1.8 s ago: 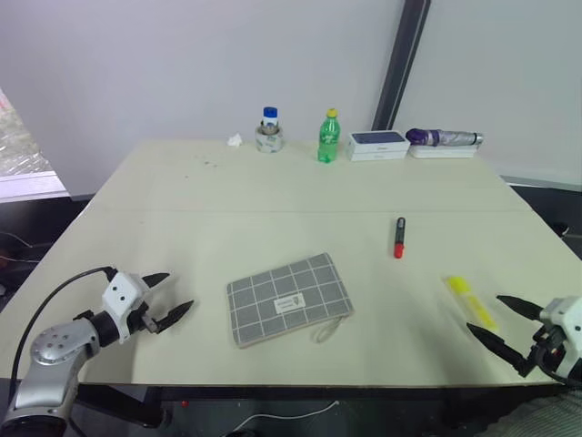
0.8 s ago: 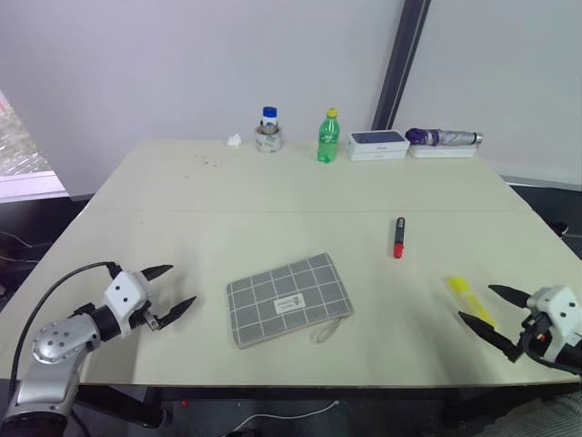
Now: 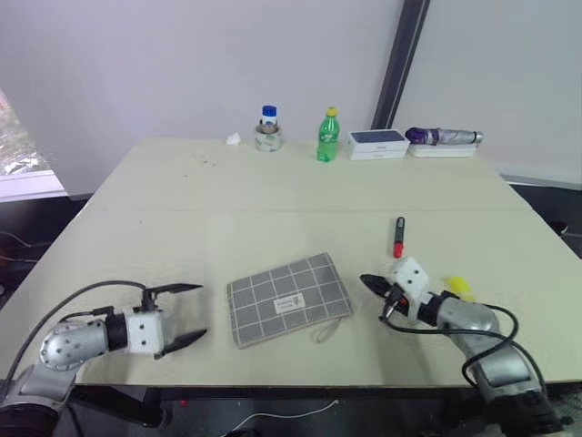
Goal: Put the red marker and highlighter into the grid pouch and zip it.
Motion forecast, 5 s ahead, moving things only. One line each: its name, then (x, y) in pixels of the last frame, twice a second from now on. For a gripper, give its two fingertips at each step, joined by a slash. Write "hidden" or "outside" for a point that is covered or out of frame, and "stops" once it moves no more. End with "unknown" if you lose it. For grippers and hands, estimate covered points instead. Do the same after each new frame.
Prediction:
gray grid pouch: (289, 300) (289, 300) (288, 297) (286, 294) (290, 286) (296, 274) (303, 262) (297, 268) (298, 269) (300, 268) (312, 271)
left gripper: (203, 286)/(207, 330) (233, 284)/(233, 326) (250, 292)/(248, 316) (267, 299)/(263, 306) (273, 292)/(270, 297) (278, 279)/(277, 284) (284, 267)/(283, 272) (280, 272)/(279, 279) (281, 274)/(280, 280) (284, 275)/(282, 280) (295, 279)/(292, 284)
right gripper: (360, 278)/(363, 276) (344, 280)/(346, 277) (340, 282)/(343, 279) (337, 284)/(340, 281) (335, 286)/(345, 282) (332, 281)/(352, 273) (328, 276)/(359, 264) (333, 280)/(340, 276) (326, 282)/(329, 279) (316, 283)/(319, 280) (301, 289)/(304, 286)

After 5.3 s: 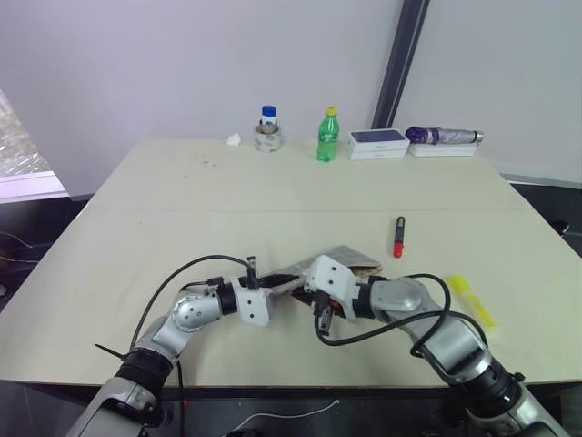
gray grid pouch: (319, 271) (329, 256) (313, 241) (297, 235) (291, 246) (293, 249) (296, 256) (297, 257) (304, 254) stops
black marker with red cap: (399, 238) (399, 238) (399, 238) (399, 238) (399, 238) (399, 238) (399, 238) (397, 237) (362, 228) (365, 274) (366, 278)
left gripper: (300, 277)/(298, 282) (308, 263)/(306, 269) (296, 247)/(295, 253) (282, 242)/(282, 248) (276, 253)/(276, 259) (279, 255)/(278, 260) (283, 262)/(282, 268) (284, 264)/(283, 269) (291, 262)/(290, 268) stops
right gripper: (291, 293)/(293, 290) (284, 287)/(286, 284) (306, 290)/(315, 265) (340, 293)/(363, 259) (380, 290)/(421, 276) (371, 262)/(411, 249) (383, 232)/(416, 224) (391, 244)/(402, 242) (363, 239)/(372, 234) (369, 286)/(378, 277) (372, 290)/(380, 280)

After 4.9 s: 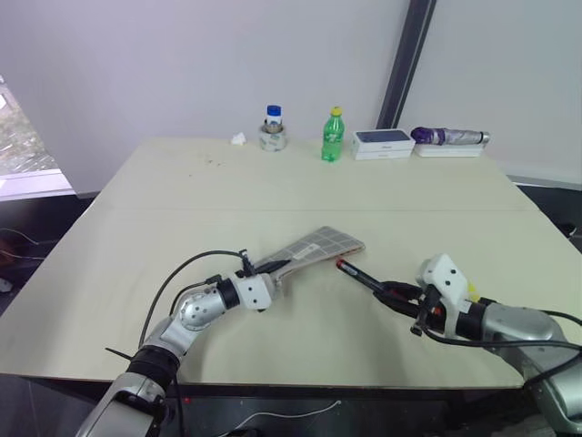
gray grid pouch: (304, 252) (306, 241) (317, 263) (313, 273) (315, 279) (319, 268) (319, 265) (324, 265) (327, 266) stops
black marker with red cap: (367, 280) (359, 268) (351, 281) (328, 282) (329, 283) (340, 269) (338, 266) (341, 266) (343, 268) stops
yellow highlighter: (472, 303) (472, 303) hidden hidden hidden hidden hidden (478, 307) (480, 309) (457, 288) (416, 283)
left gripper: (291, 260)/(290, 266) (293, 252)/(292, 258) (305, 265)/(303, 270) (294, 271)/(293, 277) (296, 273)/(295, 278) (299, 266)/(298, 272) (297, 264)/(297, 270) (298, 264)/(298, 270) (301, 266)/(301, 272) stops
right gripper: (373, 293)/(381, 282) (366, 280)/(375, 269) (347, 286)/(351, 274) (323, 285)/(326, 270) (330, 304)/(335, 266) (345, 308)/(354, 266) (401, 302)/(433, 282) (444, 303)/(492, 297) (460, 319)/(504, 318) (453, 304)/(477, 302) (418, 303)/(434, 293)

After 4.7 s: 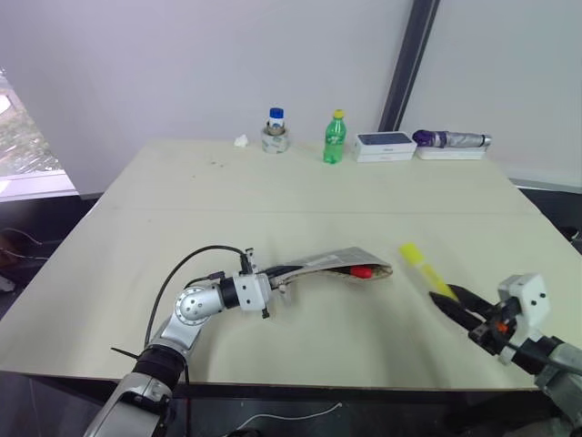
gray grid pouch: (330, 267) (330, 267) (329, 268) (334, 269) (338, 271) (343, 274) (351, 275) (355, 274) (352, 271) (351, 273) (347, 278)
black marker with red cap: (346, 269) (346, 270) (346, 270) hidden hidden (359, 269) hidden hidden hidden hidden hidden
yellow highlighter: (429, 272) (406, 290) (392, 305) (374, 295) (356, 286) (351, 277) hidden hidden hidden hidden hidden
left gripper: (304, 267)/(304, 272) (303, 266)/(303, 271) (303, 266)/(303, 271) (312, 270)/(311, 275) (321, 273)/(319, 279) (318, 273)/(317, 279) (329, 277)/(327, 282) (337, 278)/(334, 283) (335, 273)/(332, 278) (334, 275)/(331, 280) (326, 280)/(323, 286)
right gripper: (429, 292)/(448, 285) (411, 310)/(425, 298) (399, 324)/(410, 308) (376, 308)/(386, 294) (353, 291)/(361, 280) (364, 302)/(373, 267) (341, 317)/(358, 281) (314, 321)/(336, 294) (315, 309)/(328, 294) (344, 296)/(350, 291) (384, 291)/(390, 288)

